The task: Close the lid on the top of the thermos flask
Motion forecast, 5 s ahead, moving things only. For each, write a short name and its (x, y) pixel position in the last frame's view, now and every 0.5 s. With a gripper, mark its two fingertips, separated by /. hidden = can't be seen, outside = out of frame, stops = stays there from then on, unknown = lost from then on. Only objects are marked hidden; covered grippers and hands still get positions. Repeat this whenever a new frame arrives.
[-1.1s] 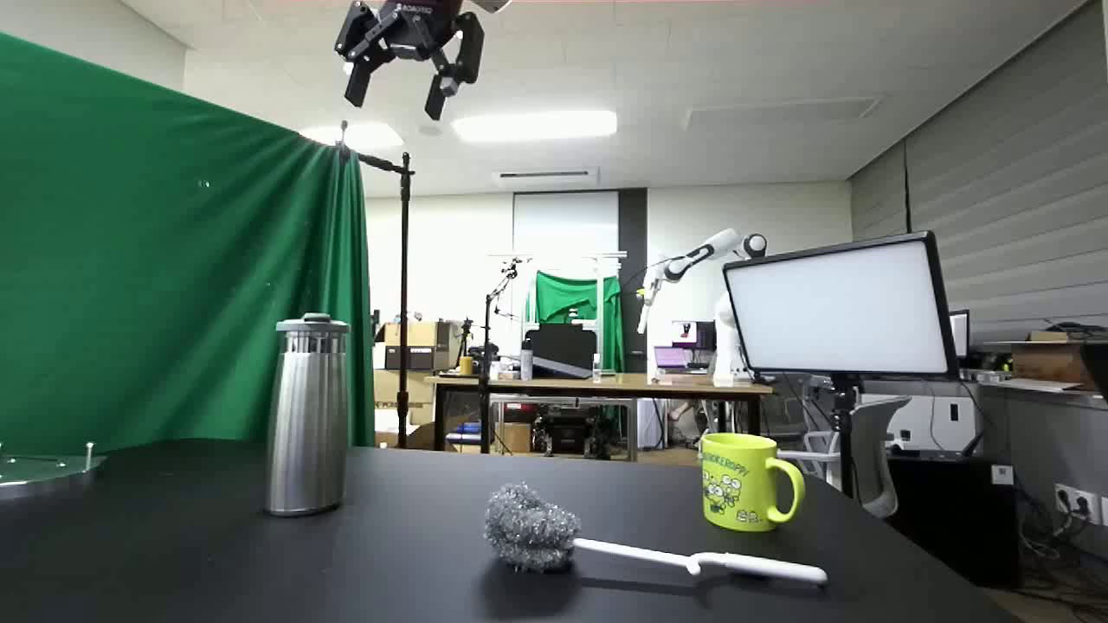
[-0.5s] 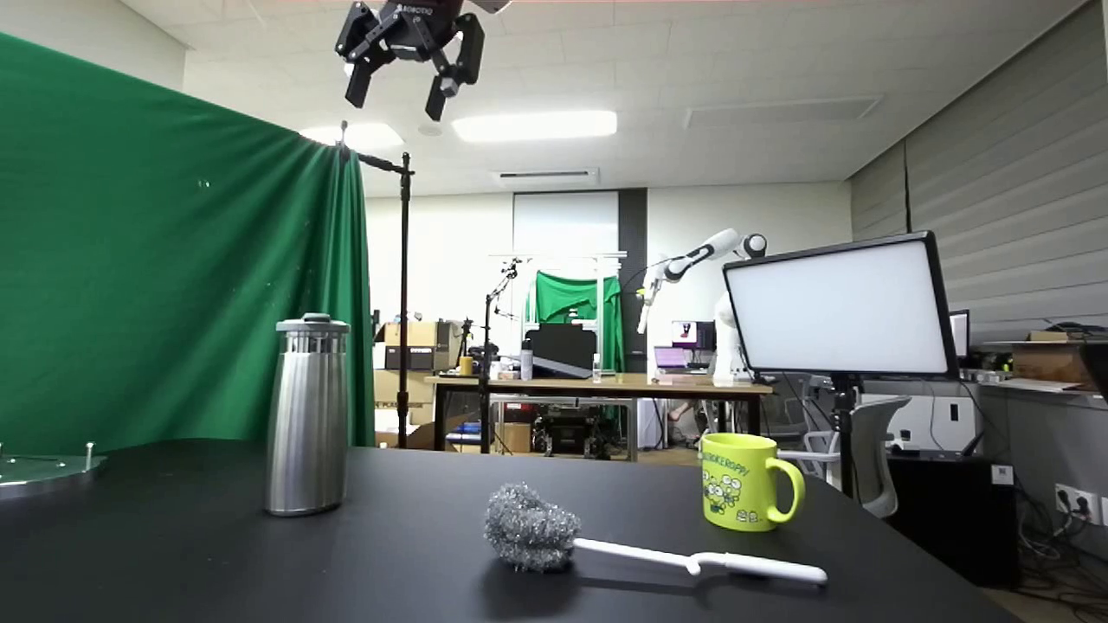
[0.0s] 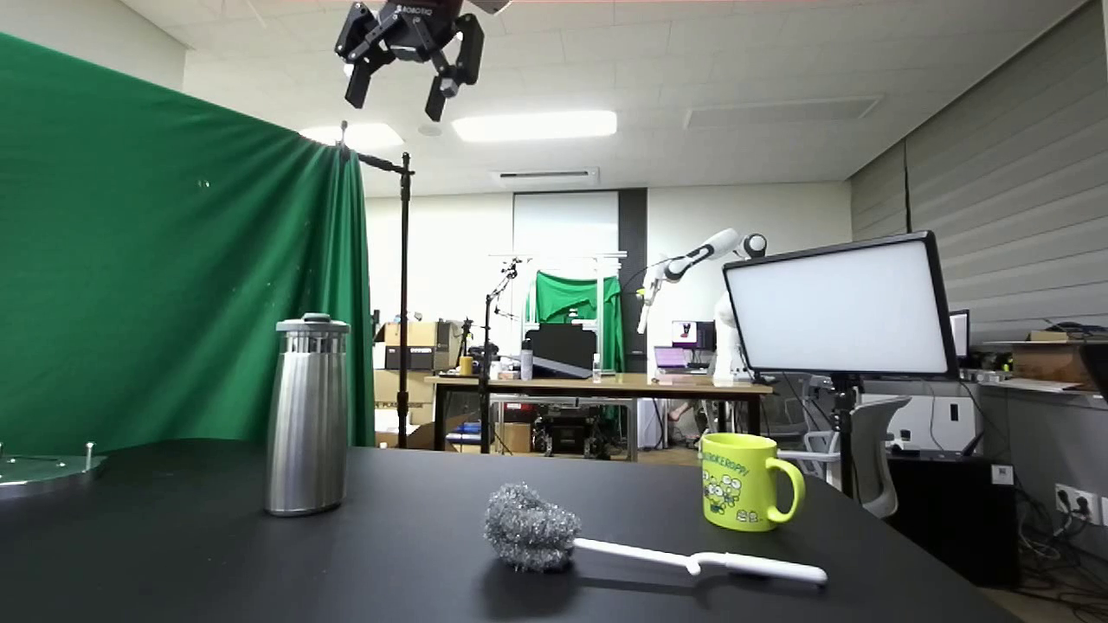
gripper: (431, 118)/(357, 106) (418, 131)/(352, 121) (386, 173)/(359, 169) (351, 204)/(350, 204) (339, 230)/(338, 229) (329, 256)/(328, 256) (325, 279)/(324, 279) (318, 294)/(317, 294) (321, 302)/(320, 302) (325, 309)/(324, 309) (320, 316)/(320, 316)

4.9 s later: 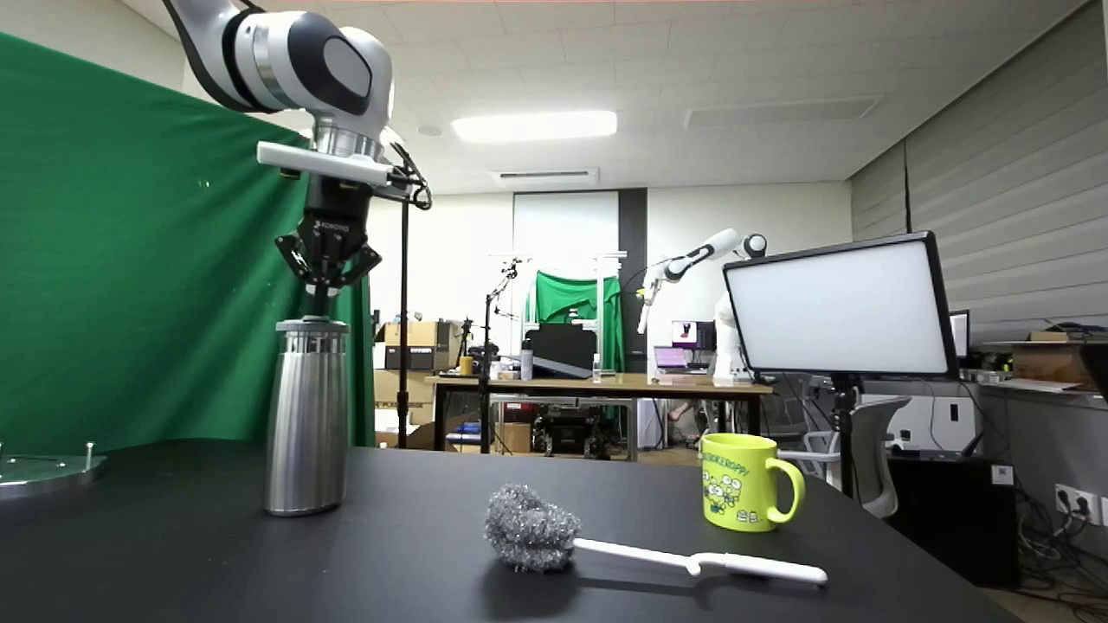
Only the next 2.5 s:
gripper: (321, 315)/(320, 315) (320, 317)/(319, 317) (327, 316)/(319, 315) (344, 271)/(343, 271) (371, 223)/(351, 221) (402, 229)/(348, 221)

